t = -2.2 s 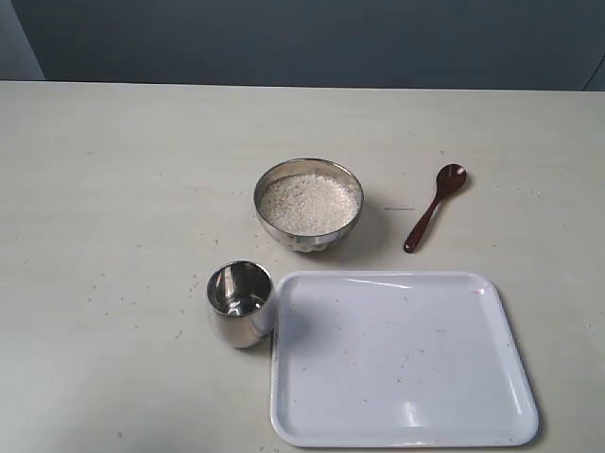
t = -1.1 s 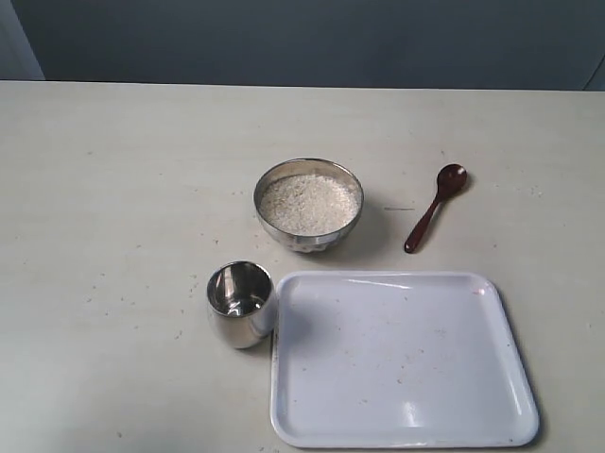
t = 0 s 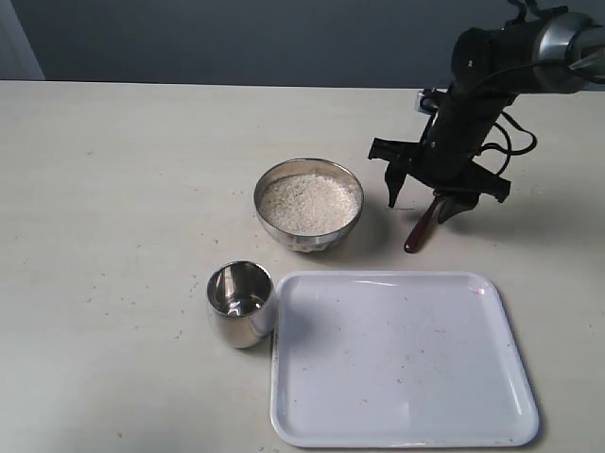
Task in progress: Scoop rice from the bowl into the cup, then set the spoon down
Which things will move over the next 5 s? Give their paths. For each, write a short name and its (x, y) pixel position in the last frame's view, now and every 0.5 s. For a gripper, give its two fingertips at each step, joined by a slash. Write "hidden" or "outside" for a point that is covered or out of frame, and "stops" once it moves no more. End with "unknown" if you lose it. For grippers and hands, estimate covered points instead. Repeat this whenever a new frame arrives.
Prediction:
dark red wooden spoon: (436, 208) (436, 208) (434, 208) (425, 163) (399, 125) (373, 141) (363, 175) (357, 195) (350, 210) (340, 218) (326, 221)
steel bowl of rice: (308, 205) (308, 205) (308, 205) (308, 205) (308, 205) (308, 205) (308, 205) (308, 205) (308, 208) (300, 212) (288, 216)
robot's right gripper: (392, 205)/(439, 221) (398, 236)/(446, 251) (410, 230)/(423, 235) (425, 182)/(438, 177) (450, 140)/(456, 124) (405, 162)/(407, 147) (405, 191)/(404, 176) (390, 201)/(387, 186) (388, 212)/(385, 197) (378, 217)/(375, 202) (364, 231)/(361, 217)

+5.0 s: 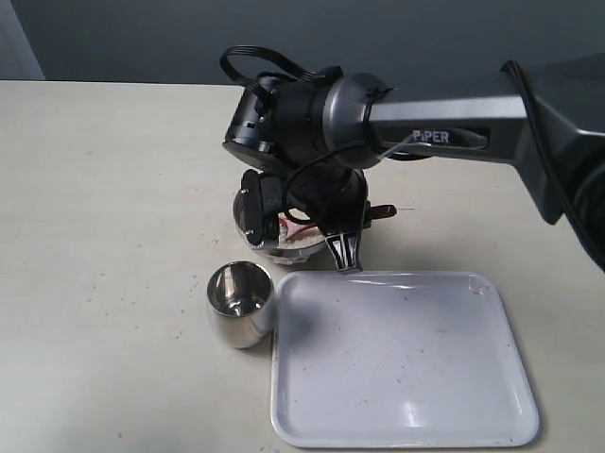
dark red wooden spoon: (326, 221) (330, 220) (322, 210) (312, 204) (307, 208) (307, 245) (308, 282) (314, 283) (317, 269) (311, 269) (305, 270)
robot's right gripper: (364, 231)/(361, 217) (371, 235)/(370, 221) (350, 232)/(352, 219) (346, 239)/(349, 226) (347, 227)/(351, 214) (356, 260)/(362, 246) (356, 324)/(361, 308) (358, 320)/(361, 302) (359, 295)/(359, 276) (351, 282)/(351, 263) (346, 279)/(346, 260)

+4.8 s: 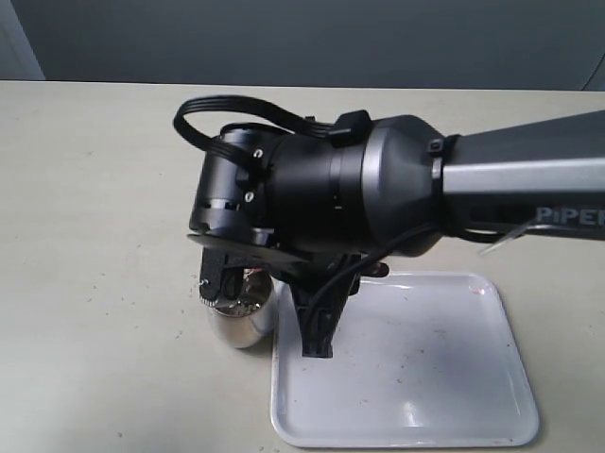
dark red wooden spoon: (306, 271) (303, 269) (301, 269) (301, 267) (301, 264) (301, 260) (302, 255) (335, 261) (407, 286) (395, 315) (394, 341)
robot's right gripper: (346, 283)/(347, 263) (347, 274)/(348, 255) (338, 280)/(338, 261) (368, 290)/(368, 270) (358, 281)/(359, 262) (361, 277)/(362, 258) (343, 269)/(343, 250) (378, 283)/(385, 264) (423, 334)/(439, 325) (403, 369)/(419, 361) (403, 382)/(418, 373)

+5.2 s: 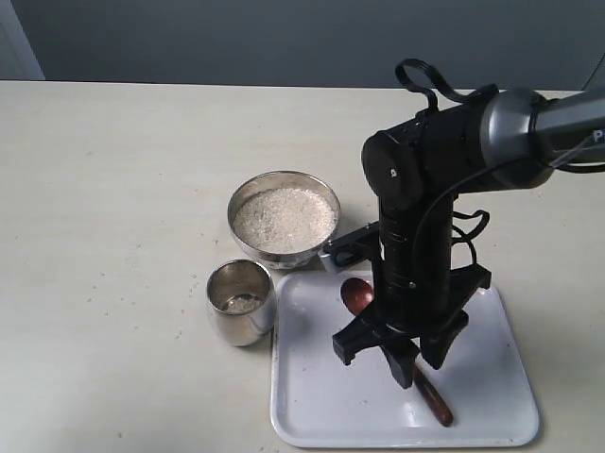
robot's right gripper: (397, 390)/(428, 371) (413, 274)/(414, 273) outside outside outside outside outside stops

